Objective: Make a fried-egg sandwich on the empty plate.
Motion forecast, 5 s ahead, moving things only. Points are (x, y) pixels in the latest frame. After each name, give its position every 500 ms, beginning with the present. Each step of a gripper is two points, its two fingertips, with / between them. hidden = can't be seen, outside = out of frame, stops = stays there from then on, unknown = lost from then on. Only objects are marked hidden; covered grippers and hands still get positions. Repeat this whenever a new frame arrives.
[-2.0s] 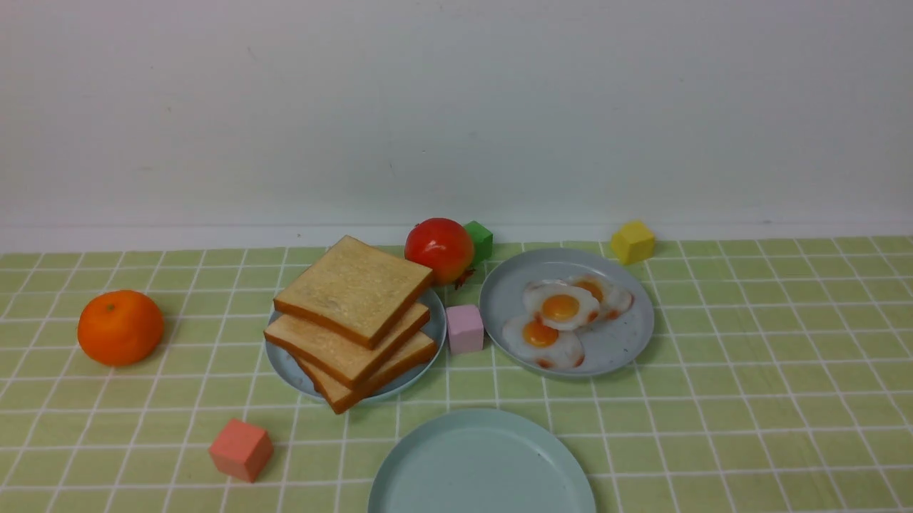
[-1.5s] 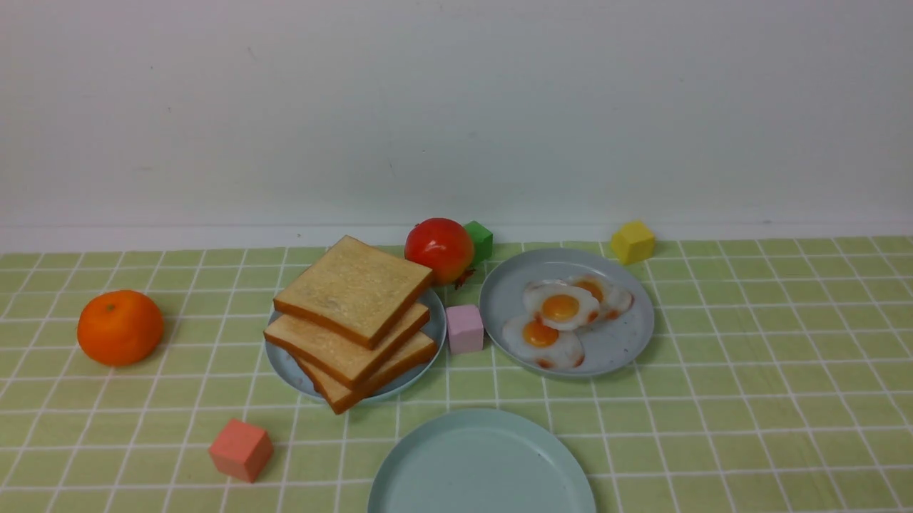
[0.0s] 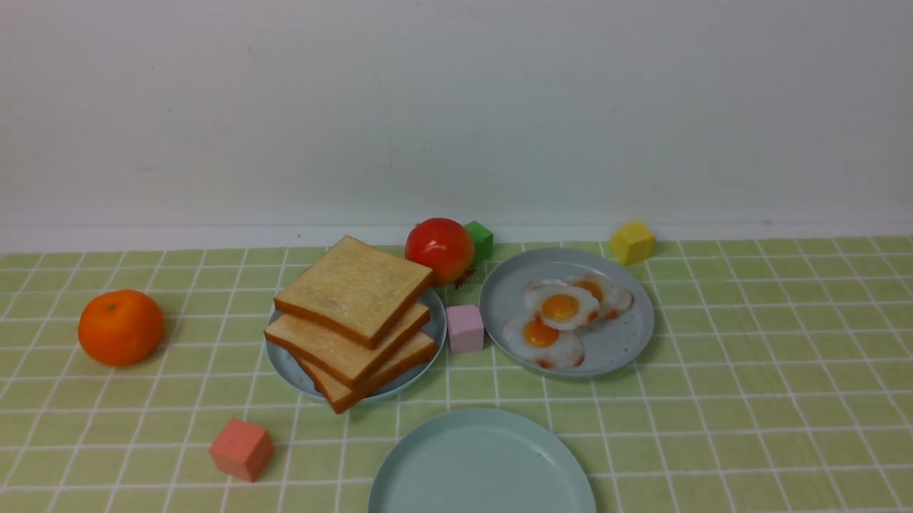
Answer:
toast slice: (354, 289) (354, 289) (354, 289) (357, 291) (359, 294) (383, 313) (437, 358) (469, 470) (473, 499) stops
robot's left gripper: outside outside (143, 301)/(170, 281) (273, 226)/(303, 214) (314, 255)/(350, 242) (335, 240)/(338, 238) (429, 245)/(433, 245) (486, 430)/(495, 435) (413, 286)/(466, 304) (447, 333)/(447, 333) (433, 328)/(433, 328)
robot's right gripper: outside outside (756, 374)/(787, 378) (690, 362)/(714, 361) (688, 363)/(713, 362) (688, 366)/(712, 365) (688, 371)/(712, 370) (690, 360)/(715, 359) (681, 278)/(705, 285) (622, 277)/(648, 304) (588, 292)/(609, 319)

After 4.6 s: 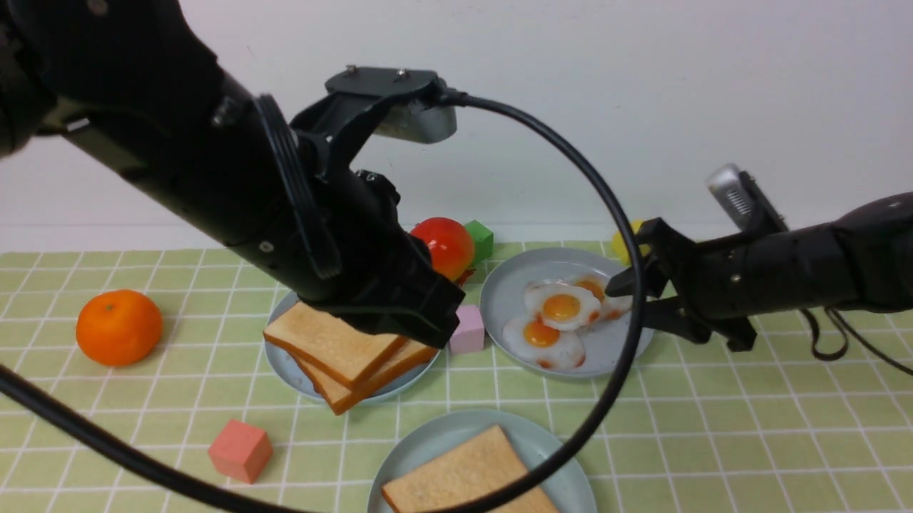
toast slice: (347, 325) (347, 325) (347, 325) (347, 325) (347, 325) (347, 325) (347, 325) (347, 325) (347, 325) (350, 320) (370, 317)
fried egg: (562, 306) (562, 306) (562, 306) (558, 305) (528, 342) (482, 448) (465, 500) stops
robot's left gripper: (446, 329)/(446, 329) (425, 326)/(425, 326) (413, 325)/(413, 325) (387, 330)/(387, 330) (287, 315)/(288, 315) (305, 344)/(307, 344) (300, 335)/(304, 336) (245, 278)/(248, 277) (248, 306)/(275, 287) (270, 330)/(299, 311) (291, 301)/(292, 301)
robot's right gripper: (609, 287)/(634, 314) (587, 292)/(607, 319) (582, 293)/(600, 322) (583, 302)/(587, 309) (583, 262)/(587, 268) (497, 461)/(504, 464) (502, 435)/(540, 435) (652, 324)/(676, 315) (664, 418)/(664, 417) stops

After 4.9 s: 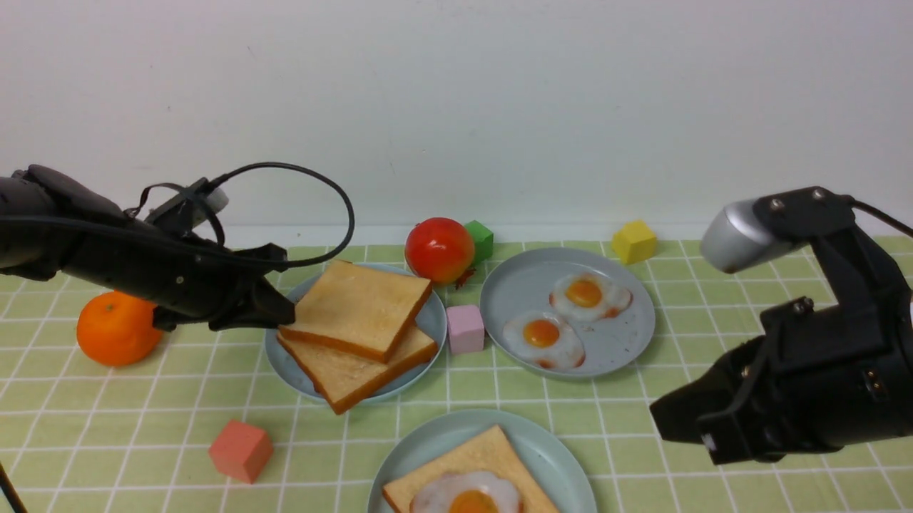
toast slice: (357, 309) (422, 349) (478, 483) stops
robot's left gripper: (288, 316)/(290, 315) (339, 310)/(339, 310) (409, 444)/(410, 444) (385, 418)/(409, 430) (349, 301)/(382, 308) (224, 446)/(224, 446) (17, 481)/(17, 481) outside outside outside outside
robot's right gripper: (660, 419)/(662, 417) (662, 431)/(666, 429) (660, 426)/(665, 422) (666, 406)/(674, 401) (879, 388)/(891, 381) outside outside outside outside stops

